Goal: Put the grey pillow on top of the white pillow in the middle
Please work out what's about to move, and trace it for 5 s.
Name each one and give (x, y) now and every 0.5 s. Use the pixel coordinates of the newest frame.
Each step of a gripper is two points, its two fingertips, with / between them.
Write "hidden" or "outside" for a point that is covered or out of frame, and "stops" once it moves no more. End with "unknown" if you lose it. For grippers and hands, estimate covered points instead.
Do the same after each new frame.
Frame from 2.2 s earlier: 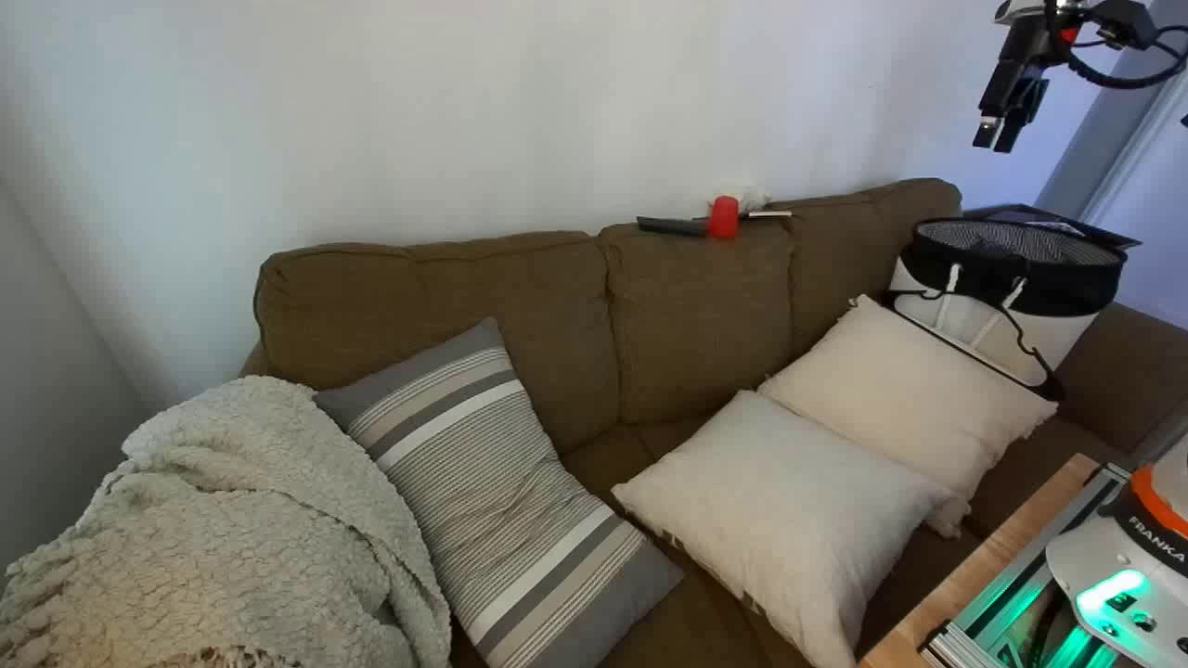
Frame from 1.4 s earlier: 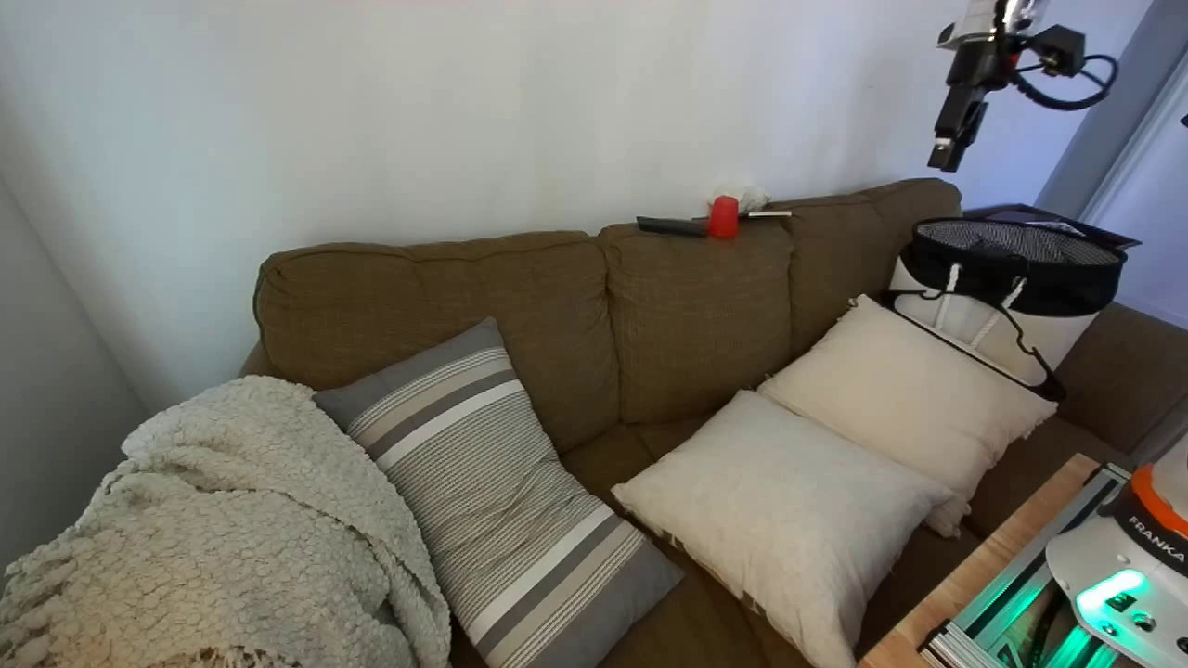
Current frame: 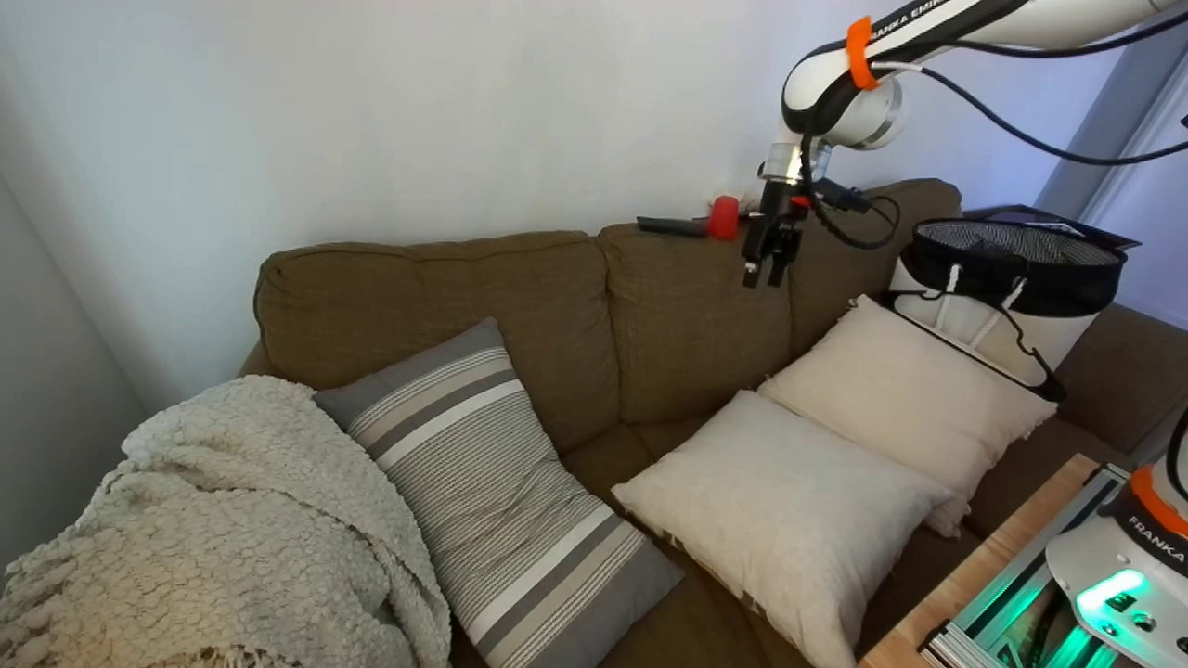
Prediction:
gripper: (776, 284)/(755, 285) (753, 385)/(719, 396) (737, 410)/(705, 423) (715, 403)/(697, 422) (678, 414)/(671, 435) (654, 404)/(650, 426) (601, 416)/(603, 441) (579, 442)/(586, 465) (576, 440)/(583, 462) (574, 445)/(572, 460) (564, 442)/(554, 454)

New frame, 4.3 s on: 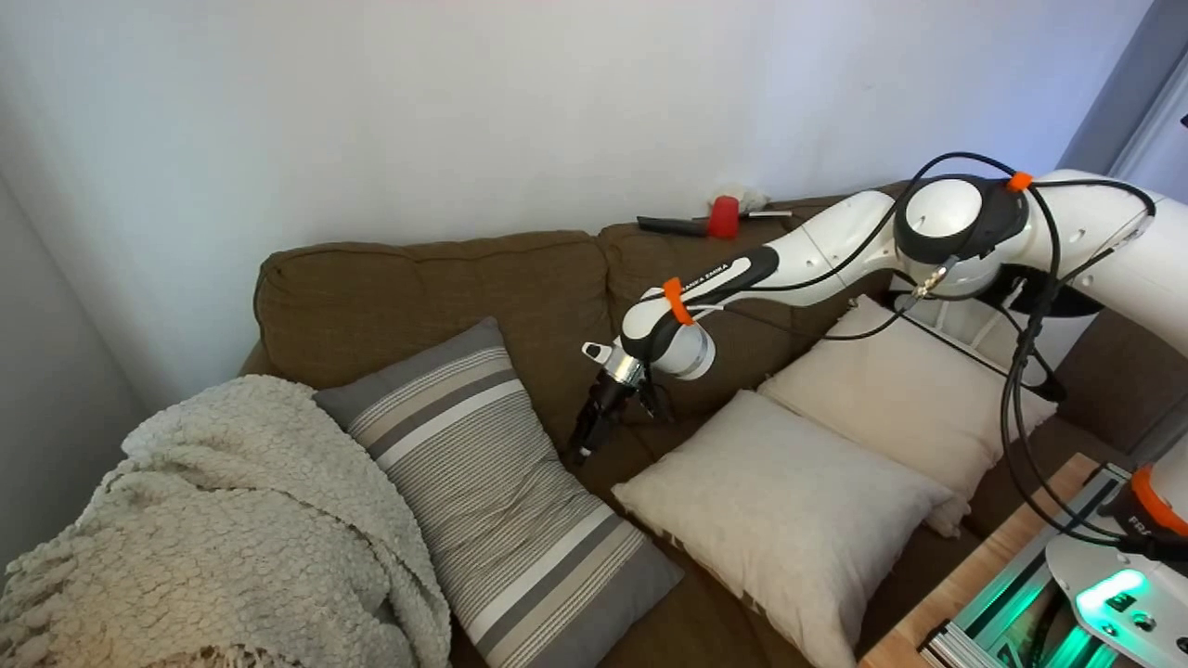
grey striped pillow: (494, 501) (494, 501) (494, 501) (494, 502) (494, 504) (494, 502) (496, 498) (511, 480) (539, 436) (592, 387) (626, 374)
gripper: (574, 447)/(579, 465) (574, 442)/(565, 455) (548, 450)/(540, 460) (544, 464)/(538, 475) (534, 479)/(533, 486) (533, 481)/(533, 482) (545, 467)/(545, 467) (554, 440)/(555, 440) (563, 391)/(563, 392) (608, 330)/(608, 330) (622, 318)/(622, 318)

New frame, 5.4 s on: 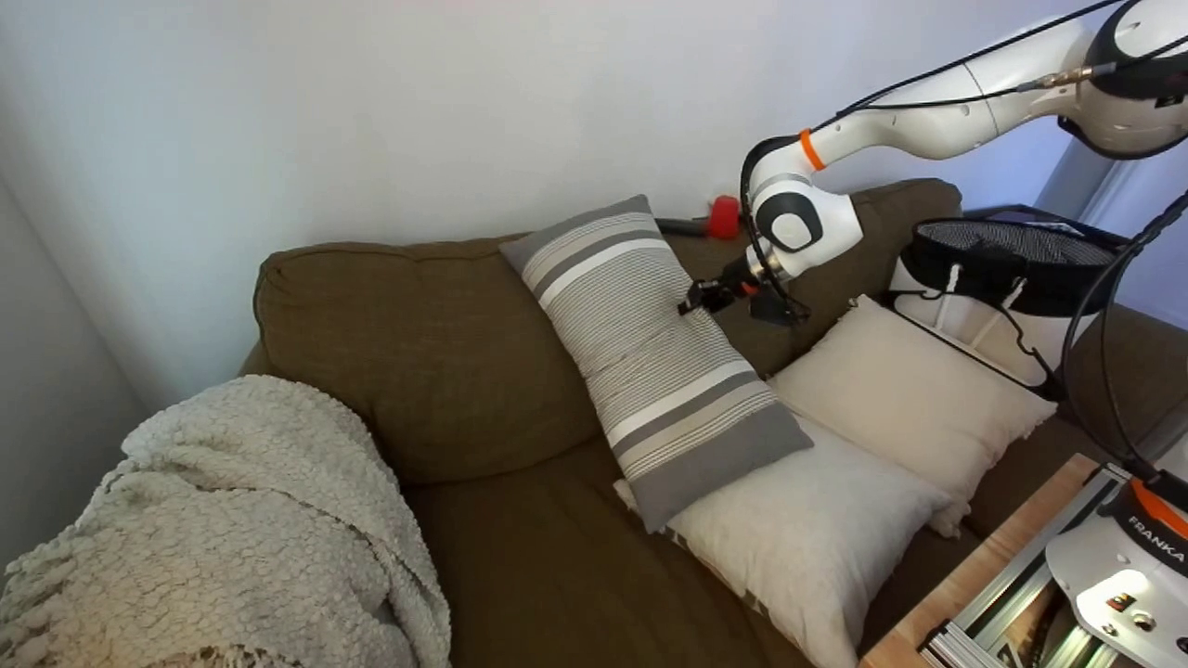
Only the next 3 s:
grey striped pillow: (653, 364) (661, 374) (669, 385) stops
gripper: (682, 313)/(682, 313) (678, 366)/(678, 366) (696, 383)/(696, 383) (712, 381)/(712, 381) (716, 364)/(716, 364) (736, 358)/(733, 357) (781, 361)/(765, 355)

